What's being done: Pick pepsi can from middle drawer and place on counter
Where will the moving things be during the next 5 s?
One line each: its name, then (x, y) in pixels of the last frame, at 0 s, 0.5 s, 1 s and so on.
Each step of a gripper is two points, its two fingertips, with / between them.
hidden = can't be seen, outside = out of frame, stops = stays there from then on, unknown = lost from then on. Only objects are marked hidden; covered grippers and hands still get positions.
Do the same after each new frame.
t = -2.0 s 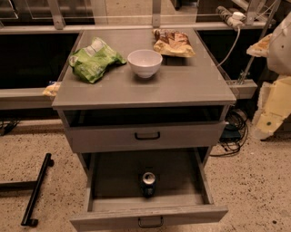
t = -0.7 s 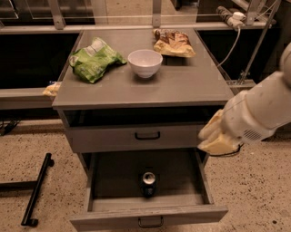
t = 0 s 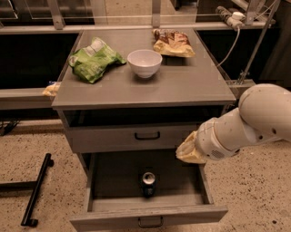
robot gripper: (177, 151)/(177, 157) (173, 163)/(173, 169) (165, 178)/(165, 183) (160, 184)/(160, 188) (159, 188)/(160, 193) (161, 184)/(162, 189) (162, 179)/(163, 184) (161, 174)/(161, 186) (158, 166)/(158, 192) (156, 163)/(156, 193) (153, 164)/(153, 193)

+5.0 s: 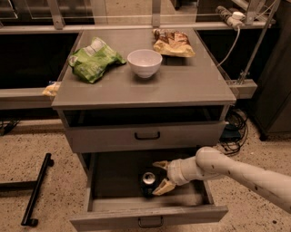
blue pepsi can: (148, 184) (148, 184) (148, 183) (150, 182) (157, 185) (164, 187) (171, 178) (173, 171) (172, 168) (170, 145) (166, 117)
robot gripper: (153, 164)/(153, 193) (151, 166)/(151, 195) (149, 168)/(148, 191) (150, 169)/(148, 189) (155, 172)/(155, 191) (160, 175)/(162, 194) (166, 165)/(169, 186) (167, 159)/(170, 180) (166, 155)/(170, 177) (163, 130)/(167, 156) (161, 99)/(163, 131)

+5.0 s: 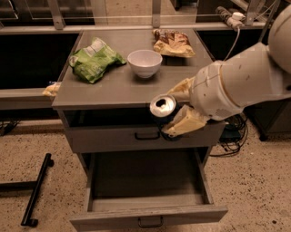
blue pepsi can: (166, 117) (166, 114) (165, 101) (163, 88) (160, 77) (163, 72) (165, 72) (165, 72) stops
robot gripper: (161, 99)/(163, 131) (160, 97)/(162, 128) (159, 84)/(161, 113) (159, 71)/(159, 97) (159, 60)/(156, 83) (162, 55)/(159, 77) (163, 56)/(161, 77) (164, 55)/(161, 76) (164, 55)/(161, 76) (167, 47)/(163, 76) (171, 39)/(165, 76)

